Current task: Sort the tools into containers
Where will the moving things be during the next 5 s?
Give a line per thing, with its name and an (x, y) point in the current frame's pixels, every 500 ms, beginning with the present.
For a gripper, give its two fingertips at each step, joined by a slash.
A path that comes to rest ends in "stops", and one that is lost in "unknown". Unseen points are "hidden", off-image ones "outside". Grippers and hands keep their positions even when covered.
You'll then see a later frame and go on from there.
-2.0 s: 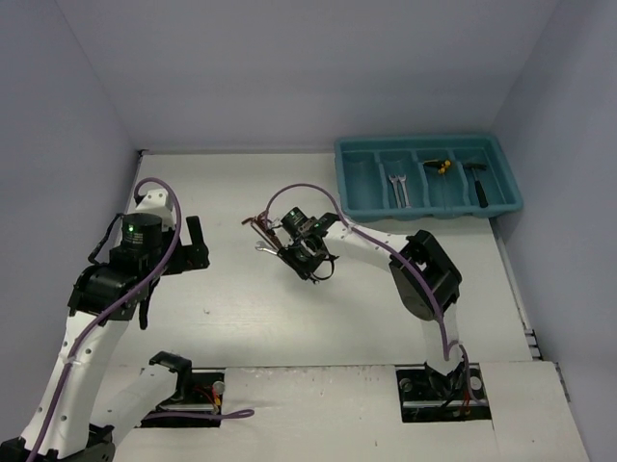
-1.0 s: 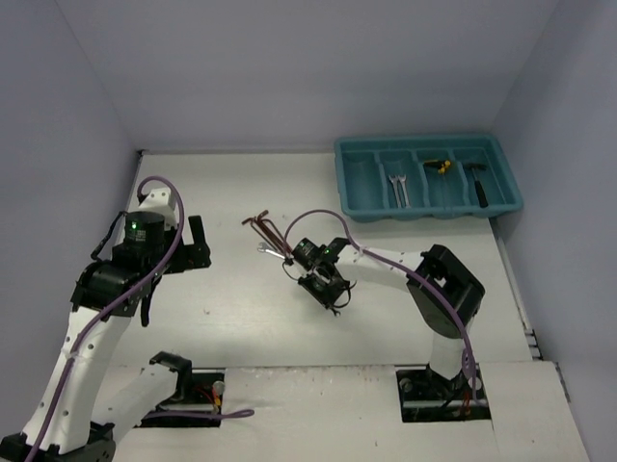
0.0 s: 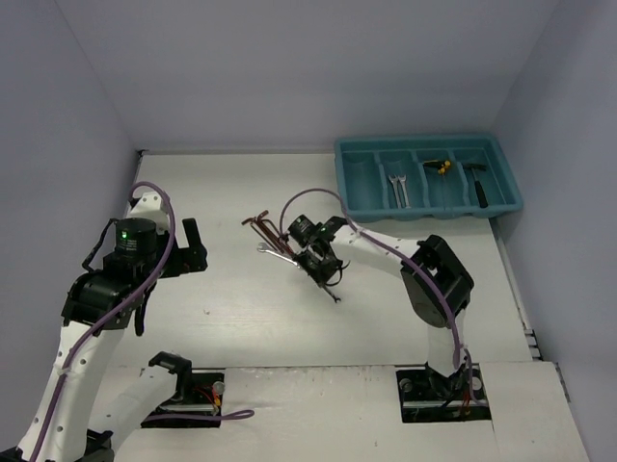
small silver wrench: (325, 288) (398, 187) (400, 192) hidden (400, 192) stops
large silver wrench: (282, 256) (282, 256) (282, 256) (282, 256) (282, 256) (284, 258) (302, 291) (302, 294) (299, 294) (308, 268) (394, 176)
robot's right gripper: (319, 284)/(320, 284) (405, 158)/(405, 158) (395, 176)/(400, 175) (320, 203)/(326, 197) (297, 261)/(302, 253) (292, 270)/(296, 263) (320, 305)/(323, 300) (306, 303)/(311, 294) (294, 302)/(298, 293) (297, 290)/(298, 289) (402, 155)/(404, 154)

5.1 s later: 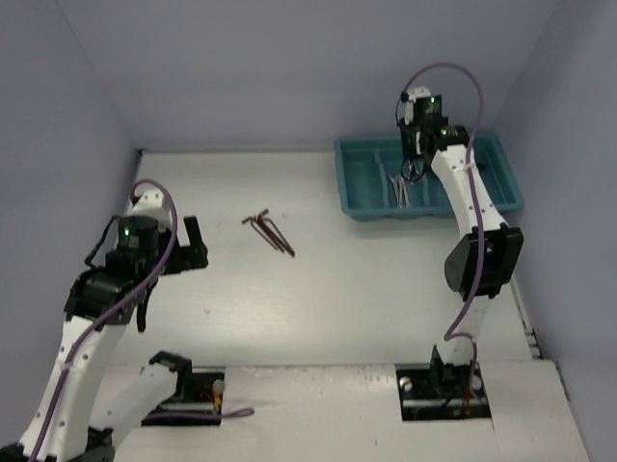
large silver wrench: (411, 161) (408, 175) (406, 186) (406, 186) (406, 186) (406, 186) (406, 186) hidden hidden (406, 186) (406, 186)
short brown hex key: (278, 236) (278, 236) (278, 236) (278, 236) (285, 237) (308, 231) (339, 211) (362, 193) stops
robot's right gripper: (404, 153)/(406, 153) (380, 177)/(389, 174) (282, 211)/(288, 206) (277, 232)/(283, 227) (274, 231)/(278, 228) (311, 246)/(311, 246) (339, 189)/(339, 189) (357, 188)/(357, 188) (337, 173)/(345, 171) (270, 229)/(276, 223) (276, 242)/(280, 239)

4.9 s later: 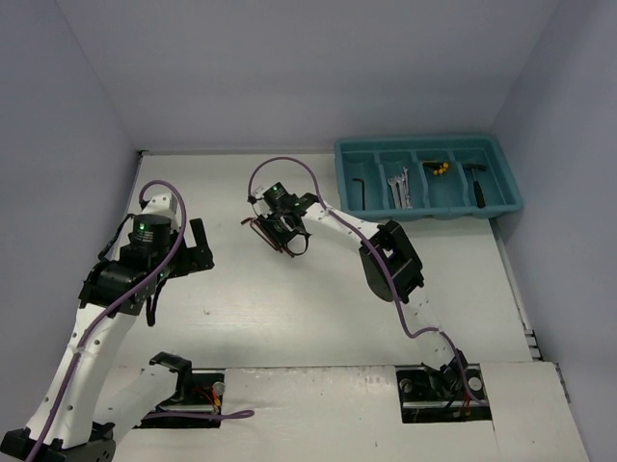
thick brown hex key: (274, 234) (296, 251) (319, 271) (329, 246) (367, 179) (359, 189) stops
robot's right gripper: (275, 243)/(280, 238) (291, 253)/(292, 252) (322, 282)/(324, 280) (310, 270)/(310, 269) (360, 172)/(361, 171) (357, 191)/(357, 191) (332, 169)/(340, 167) (272, 233)/(277, 229) (266, 233)/(270, 230) stops

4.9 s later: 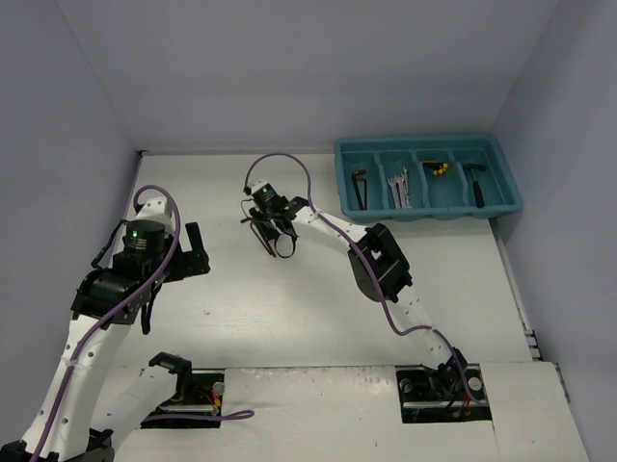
long brown hex key: (259, 236) (259, 236) (256, 238) (253, 239) (253, 239) (253, 239) (253, 239) (262, 239) (310, 237) (352, 182) (359, 187)
robot's left gripper: (168, 263)/(206, 257) (167, 263)/(206, 257) (168, 263)/(206, 257) (169, 264)/(207, 257) (204, 254)/(226, 248) (247, 233)/(258, 231) (255, 233)/(263, 232) (267, 235)/(267, 235) (320, 223)/(320, 223) (362, 165)/(362, 165) (354, 178)/(372, 174)
robot's right gripper: (265, 233)/(269, 230) (262, 233)/(267, 230) (259, 235)/(264, 232) (261, 242)/(264, 240) (315, 233)/(320, 232) (342, 236)/(349, 234) (350, 242)/(358, 240) (354, 241)/(362, 239) (348, 241)/(357, 239) (360, 223)/(372, 221) (372, 232)/(386, 230)

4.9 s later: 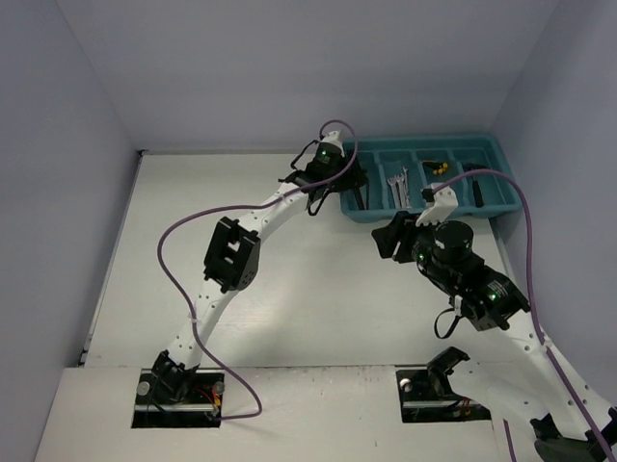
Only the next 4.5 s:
thin brown hex key: hidden (251, 239) (251, 239) (251, 239) (259, 237) (308, 194) (345, 177) (355, 187) stops
robot's left gripper: (356, 181)/(369, 178) (314, 176)/(337, 173) (246, 235)/(261, 232) (248, 244)/(255, 242) (255, 245)/(255, 245) (307, 209)/(307, 209) (365, 172)/(368, 171) (343, 170)/(367, 165) (241, 173)/(278, 173) (130, 241)/(176, 234)
robot's right gripper: (371, 230)/(385, 228) (370, 234)/(386, 231) (367, 235)/(383, 232) (366, 236)/(382, 233) (366, 236)/(382, 233) (370, 234)/(386, 231) (369, 228)/(386, 225) (371, 226)/(398, 221) (420, 217)/(462, 216) (456, 227)/(501, 234)

